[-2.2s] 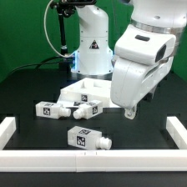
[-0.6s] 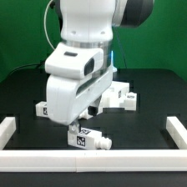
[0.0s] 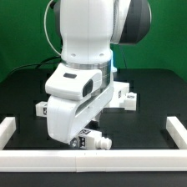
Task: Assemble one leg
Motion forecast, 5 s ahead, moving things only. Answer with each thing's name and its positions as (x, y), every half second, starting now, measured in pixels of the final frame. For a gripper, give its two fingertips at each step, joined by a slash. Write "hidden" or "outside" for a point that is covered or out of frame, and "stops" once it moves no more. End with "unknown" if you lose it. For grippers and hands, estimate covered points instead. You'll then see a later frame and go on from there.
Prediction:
white table leg with tags: (88, 138) (79, 137) (59, 130) (54, 129) stops
white square tabletop: (95, 93) (95, 93) (95, 93) (95, 93) (95, 93) (95, 93) (95, 93) (95, 93) (96, 92) (102, 84) (108, 76)
gripper: (77, 146)/(91, 130) (80, 141)/(86, 134) (47, 129)/(55, 124) (46, 131)/(56, 123) (53, 100)/(68, 91) (60, 93)/(75, 85) (75, 92)/(87, 85) (78, 107)/(89, 100) (79, 106)/(86, 102) (82, 104)/(83, 103) (88, 75)/(89, 74)

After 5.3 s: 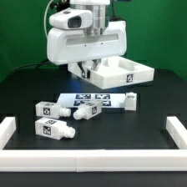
white square tabletop: (111, 72) (111, 77) (111, 80) (122, 98) (134, 115) (140, 129) (140, 135) (142, 136) stops
gripper: (87, 79)/(89, 78) (85, 83)/(87, 83) (75, 87)/(77, 87) (74, 96)/(77, 96) (81, 120)/(84, 119) (96, 140)/(99, 140) (97, 143)/(99, 143) (91, 143)/(106, 142) (104, 107)/(134, 105) (107, 105)/(138, 103) (115, 90)/(142, 89)

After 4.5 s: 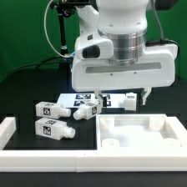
white table leg with tags: (131, 101) (131, 101) (131, 101) (131, 101) (131, 101) (134, 95) (139, 88) (144, 82) (164, 75) (167, 85) (178, 104)
gripper: (107, 105)/(138, 103) (115, 90)/(142, 89) (120, 98)/(146, 101) (122, 98)/(147, 101) (119, 100)/(142, 103) (126, 101)/(136, 102) (134, 80)/(146, 80) (138, 81)/(151, 81) (156, 69)/(172, 68) (157, 78)/(174, 77) (168, 91)/(185, 89)

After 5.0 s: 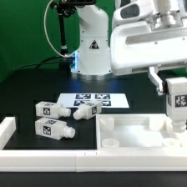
white table leg with tags: (178, 104) (176, 113) (173, 119) (175, 118) (175, 119) (173, 123) (175, 124) (173, 125) stops
gripper: (168, 91)/(185, 89) (169, 101)/(185, 100) (165, 108)/(180, 107) (172, 108)/outside (166, 107)/(181, 106) (166, 113)/(181, 112) (167, 114)/(182, 113) (163, 109)/outside (156, 116)/outside (157, 117)/outside (165, 116)/(182, 117)

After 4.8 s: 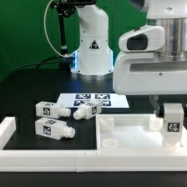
gripper: (165, 116)/(182, 116) (164, 115)/(178, 118) (167, 113)/(177, 117) (153, 112)/outside (157, 115)/outside (168, 116)/(185, 117) (166, 117)/(181, 120) (165, 116)/(176, 121) (158, 114)/outside (160, 117)/outside (169, 117)/(185, 118)

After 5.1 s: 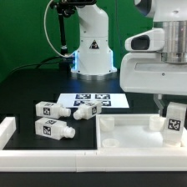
gripper: (169, 116)/(185, 118) (173, 117)/(182, 121) (166, 117)/(184, 121) (153, 118)/outside (160, 120)/outside (167, 119)/(183, 120) (171, 118)/(180, 122) (160, 117)/outside (153, 119)/outside (161, 119)/(185, 119) (166, 118)/(182, 120)

